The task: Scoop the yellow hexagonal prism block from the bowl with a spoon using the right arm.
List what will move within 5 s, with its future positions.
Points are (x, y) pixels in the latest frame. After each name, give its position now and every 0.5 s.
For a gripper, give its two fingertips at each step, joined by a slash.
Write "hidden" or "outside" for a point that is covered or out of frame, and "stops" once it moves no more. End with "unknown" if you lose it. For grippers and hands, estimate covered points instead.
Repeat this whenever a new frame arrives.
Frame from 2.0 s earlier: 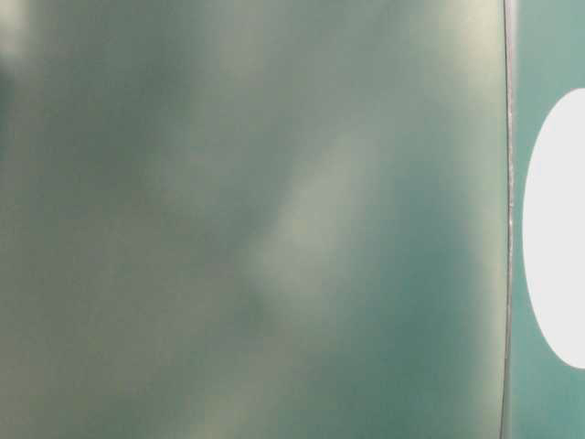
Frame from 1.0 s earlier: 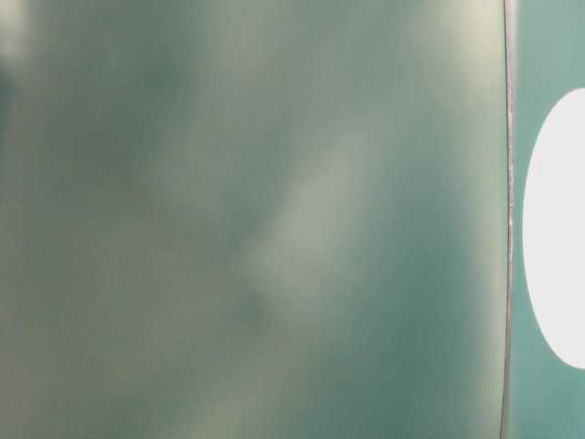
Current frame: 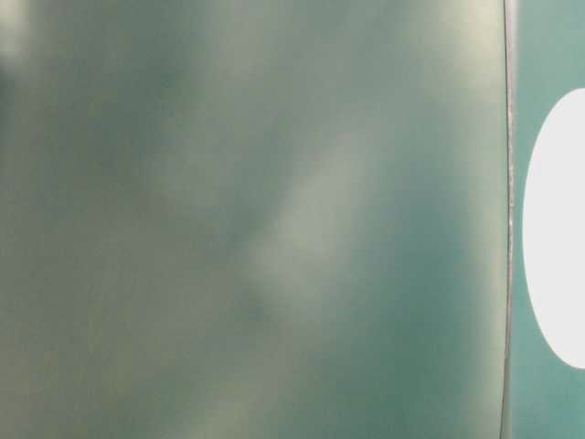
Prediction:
red plastic spoon: hidden hidden hidden (535, 23) (476, 35) (471, 69) (489, 108) (516, 115) (546, 104) (561, 128) (563, 158)
robot's right gripper: outside outside outside outside outside (395, 19)/(403, 34) (446, 75)/(452, 91) (487, 83)/(483, 91) (537, 99)/(528, 107) (557, 129)/(545, 133) (556, 161)/(543, 160)

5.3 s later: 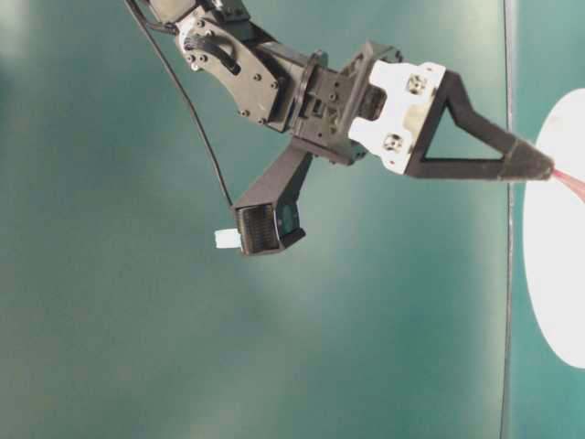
red plastic spoon: (559, 178) (558, 197) (550, 221) (568, 204) (547, 181) (503, 182) (458, 183) (424, 180) (403, 175) (400, 173) (398, 174)
yellow hexagonal block: hidden hidden hidden hidden (581, 273) (526, 268) (470, 263) (429, 259) (407, 254) (404, 252) (402, 254)
robot's right gripper: (545, 184)/(535, 179) (542, 202)/(533, 194) (532, 228)/(524, 218) (555, 210)/(544, 199) (530, 178)/(523, 167) (500, 162)/(497, 152) (450, 160)/(455, 150) (384, 148)/(397, 141) (361, 145)/(377, 139) (363, 143)/(377, 139) (363, 144)/(373, 141)

